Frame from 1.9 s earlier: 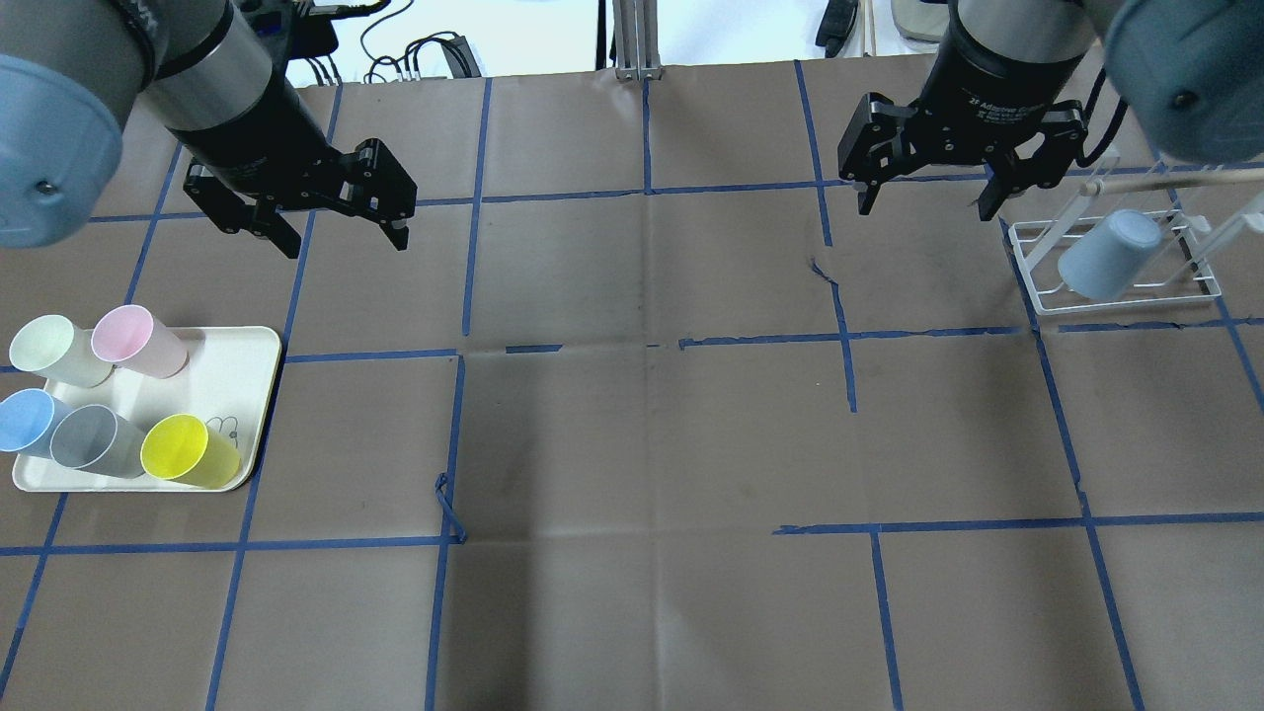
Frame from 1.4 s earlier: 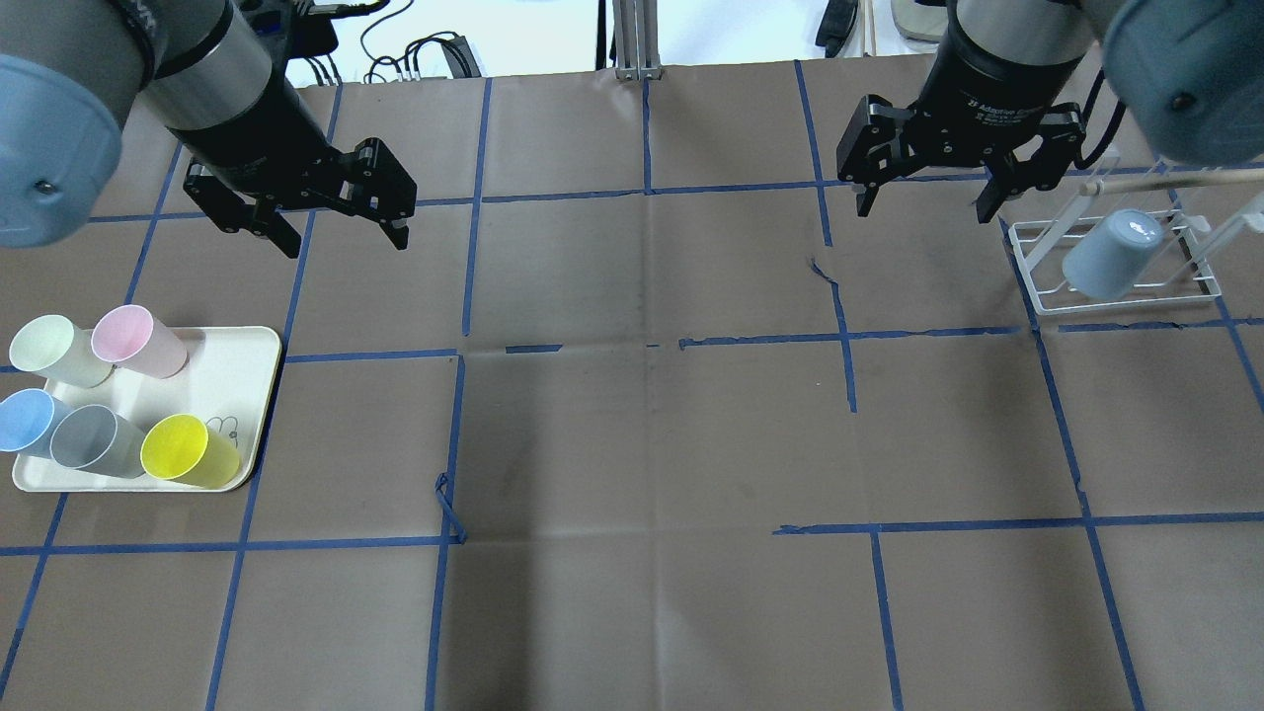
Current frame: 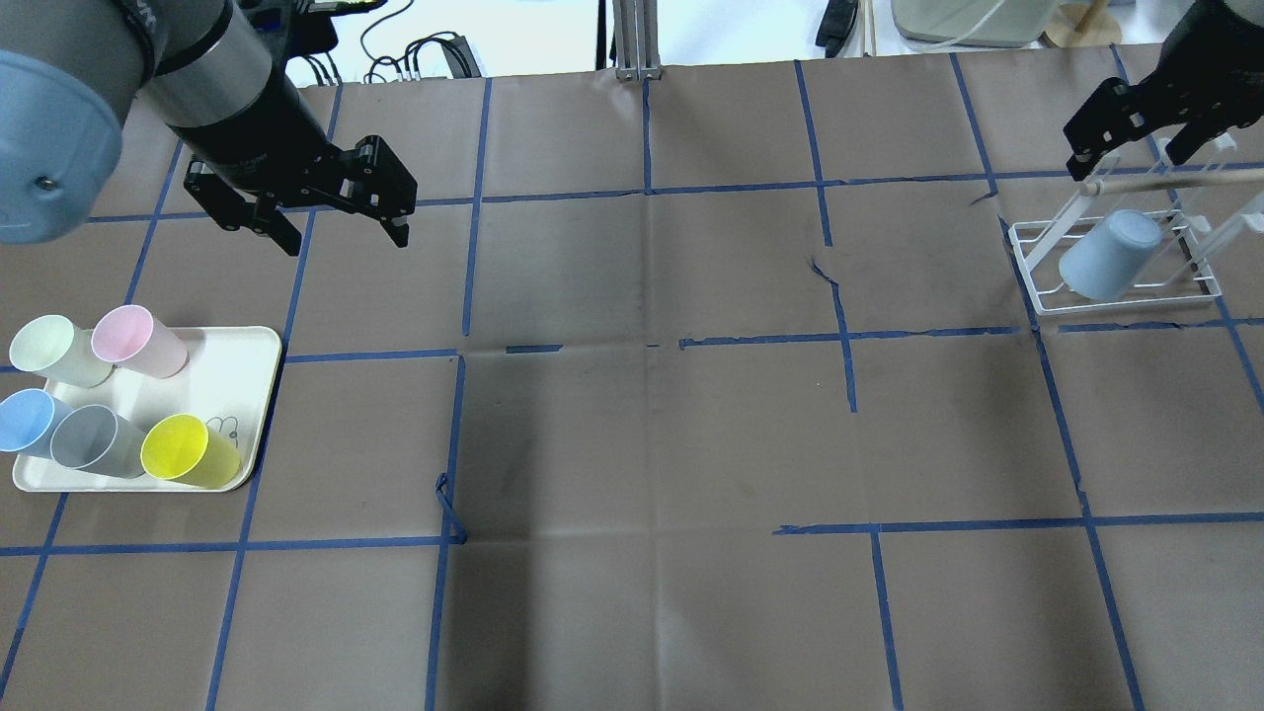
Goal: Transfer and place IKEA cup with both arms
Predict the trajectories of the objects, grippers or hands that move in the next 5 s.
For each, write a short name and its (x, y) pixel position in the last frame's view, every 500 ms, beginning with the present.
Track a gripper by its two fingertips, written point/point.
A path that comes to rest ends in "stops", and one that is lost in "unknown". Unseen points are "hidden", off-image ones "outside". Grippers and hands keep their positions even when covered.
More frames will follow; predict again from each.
light blue cup: (1110, 255) (1110, 255) (1110, 255) (1110, 255) (1113, 257) (1121, 250) (1144, 228) (1157, 209) (1084, 214) (901, 228) (709, 224)
robot's left gripper: (302, 247)/(400, 238) (301, 245)/(399, 236) (301, 246)/(399, 237) (300, 246)/(398, 237) (300, 246)/(398, 236) (301, 245)/(399, 236) (301, 244)/(399, 235) (301, 244)/(399, 234) (304, 238)/(400, 233) (335, 226)/(415, 201) (389, 193)/(435, 134)
robot's right gripper: (1082, 165)/(1178, 149) (1118, 185)/(1205, 164) (1117, 217)/(1199, 199) (1103, 240)/(1182, 224) (1107, 241)/(1180, 227) (1116, 240)/(1172, 230) (1137, 211)/(1196, 200) (1174, 182)/(1242, 169) (1086, 194)/(1141, 198) (905, 199)/(937, 235) (708, 188)/(727, 247)

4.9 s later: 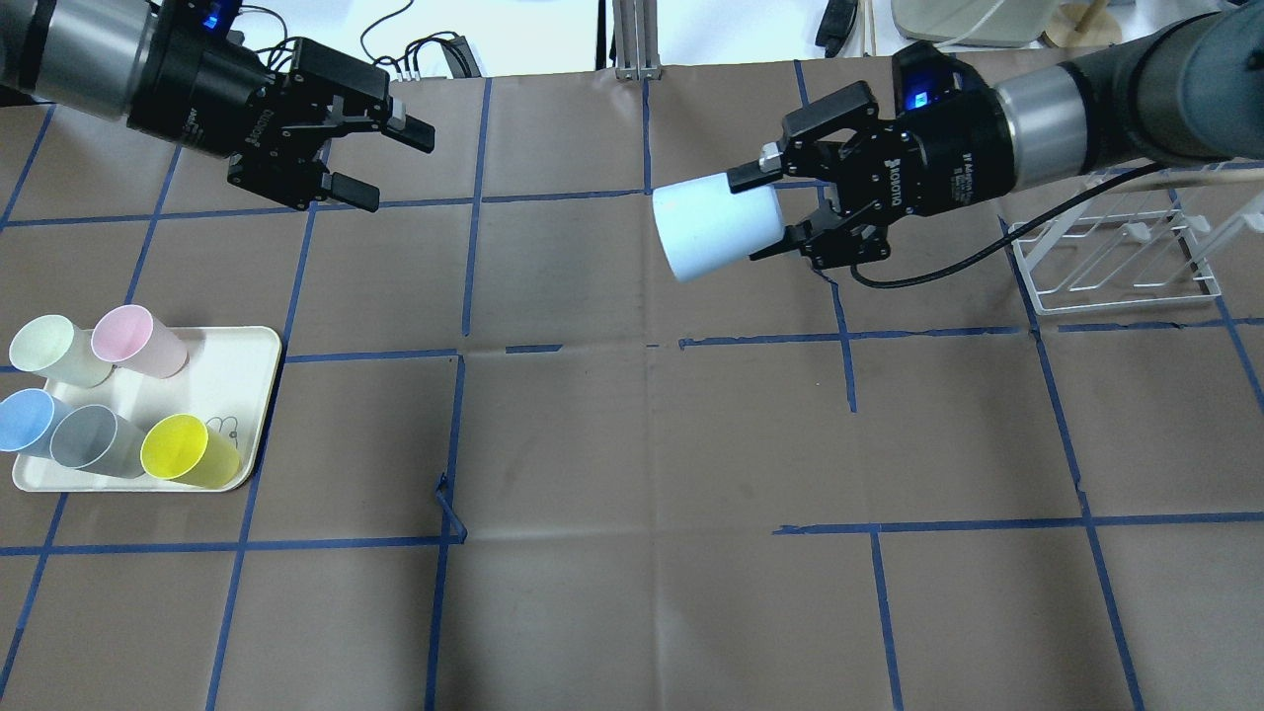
light blue cup: (717, 225) (648, 215) (579, 204) (547, 200) (547, 200) (547, 200) (544, 203) (535, 204) (498, 212) (364, 299) (251, 336)
robot's left gripper: (383, 199)/(434, 144) (442, 150)/(445, 59) (467, 160)/(448, 55) (482, 191)/(472, 88) (510, 218)/(512, 119) (516, 217)/(523, 162) (520, 191)/(522, 174) (517, 173)/(517, 170) (500, 164)/(501, 161) (398, 290)/(400, 288) (256, 335)/(259, 335)
robot's right gripper: (730, 189)/(751, 247) (589, 186)/(602, 251) (566, 179)/(575, 243) (567, 175)/(575, 240) (568, 175)/(575, 240) (568, 176)/(576, 240) (573, 169)/(581, 242) (597, 145)/(605, 239) (676, 204)/(706, 273) (769, 243)/(838, 272) (849, 233)/(946, 235)

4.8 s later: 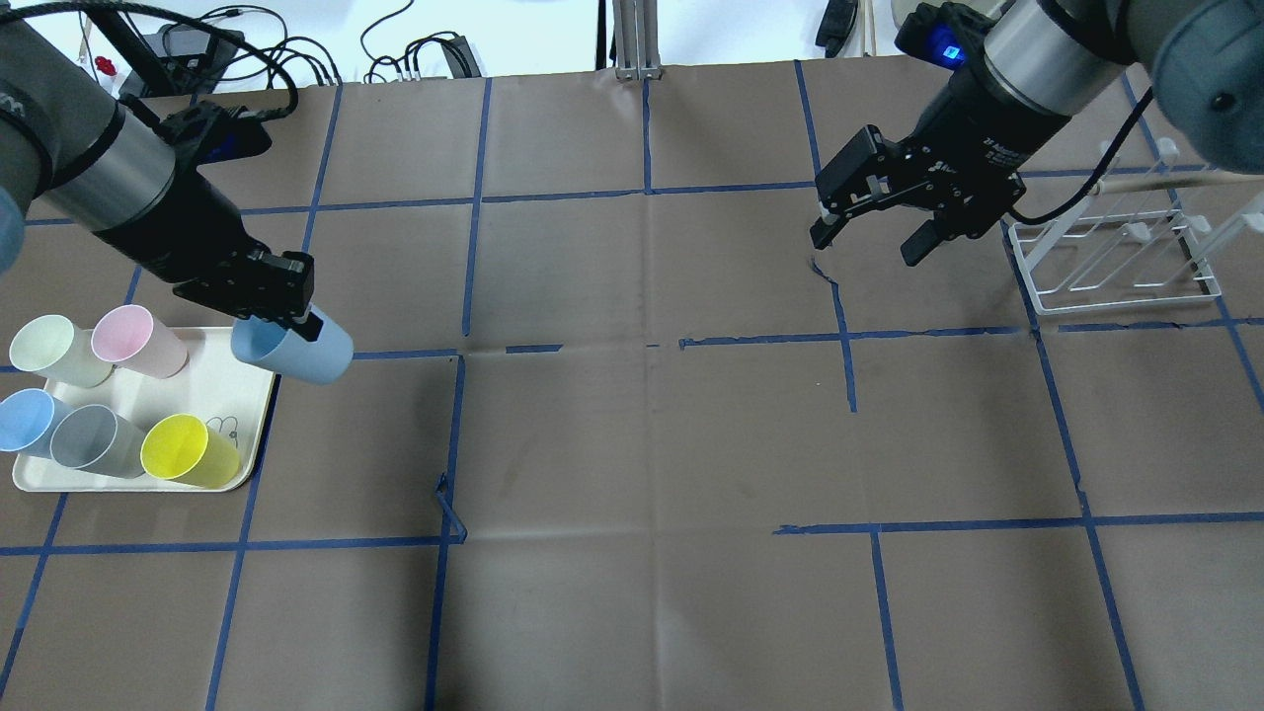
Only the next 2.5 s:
light blue cup: (292, 346) (205, 325) (203, 350) (212, 367) stops
robot's left gripper: (316, 329)/(319, 329) (225, 327)/(227, 328) (222, 350)/(224, 351) (225, 365)/(239, 369) (186, 336)/(243, 355) (207, 281)/(289, 305)
robot's right gripper: (818, 241)/(902, 256) (875, 223)/(979, 213) (883, 215)/(990, 205) (869, 200)/(976, 195) stops

